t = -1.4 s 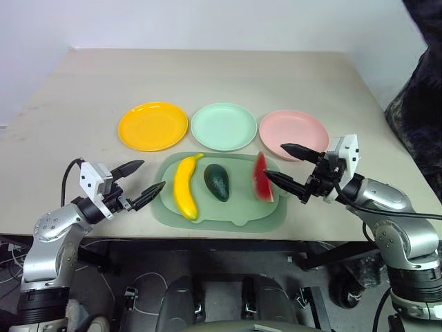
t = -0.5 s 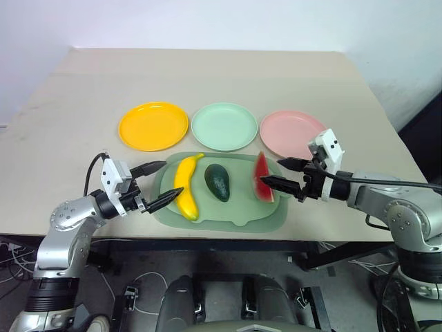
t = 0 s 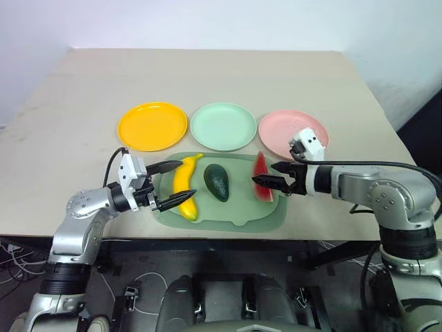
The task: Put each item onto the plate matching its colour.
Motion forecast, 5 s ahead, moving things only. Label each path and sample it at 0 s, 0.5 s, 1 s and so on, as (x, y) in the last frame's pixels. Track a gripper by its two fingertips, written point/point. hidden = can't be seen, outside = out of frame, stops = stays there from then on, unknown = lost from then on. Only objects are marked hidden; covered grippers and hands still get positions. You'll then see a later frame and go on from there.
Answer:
watermelon slice: (262, 178) (265, 166) (268, 154) (277, 129) (297, 130) (301, 129) stops
dark green avocado: (217, 182) (216, 182) (215, 182) (216, 183) (211, 183) (212, 183) (212, 183) (212, 183) (211, 183) (213, 170) (218, 148)
left gripper: (183, 163)/(197, 190) (183, 162)/(197, 189) (182, 161)/(197, 189) (180, 163)/(195, 190) (175, 164)/(191, 190) (172, 163)/(189, 189) stops
right gripper: (251, 178)/(270, 166) (252, 169)/(269, 156) (252, 159)/(269, 146) (264, 133)/(278, 125) (285, 131)/(299, 124) (282, 108)/(306, 100) (261, 132)/(284, 121) (234, 165)/(253, 152) (207, 178)/(226, 167) (201, 172)/(220, 160) (204, 155)/(222, 143)

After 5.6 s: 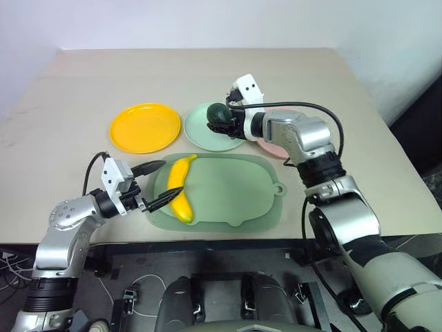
watermelon slice: (300, 128) (302, 129) (302, 129) (302, 129) (306, 130) stops
dark green avocado: (220, 116) (217, 131) (217, 138) (215, 139) (218, 138) stops
yellow banana: (178, 189) (178, 189) (178, 189) (178, 189) (181, 188) (185, 187) (184, 187) (182, 189) (171, 151) (140, 116) (150, 125)
left gripper: (166, 161)/(184, 187) (160, 163)/(179, 187) (159, 163)/(178, 187) (155, 159)/(179, 180) (147, 156)/(178, 169) (157, 167)/(188, 173) (168, 175)/(194, 176) (173, 183)/(191, 182) (160, 147)/(177, 145) (128, 115)/(143, 110) (137, 124)/(153, 121)
right gripper: (207, 125)/(224, 115) (204, 138)/(219, 127) (196, 122)/(218, 111) (213, 150)/(234, 132) (234, 161)/(252, 139) (249, 170)/(266, 147) (252, 171)/(269, 148) (254, 168)/(272, 145) (247, 169)/(264, 144) (235, 170)/(251, 145) (238, 165)/(254, 140)

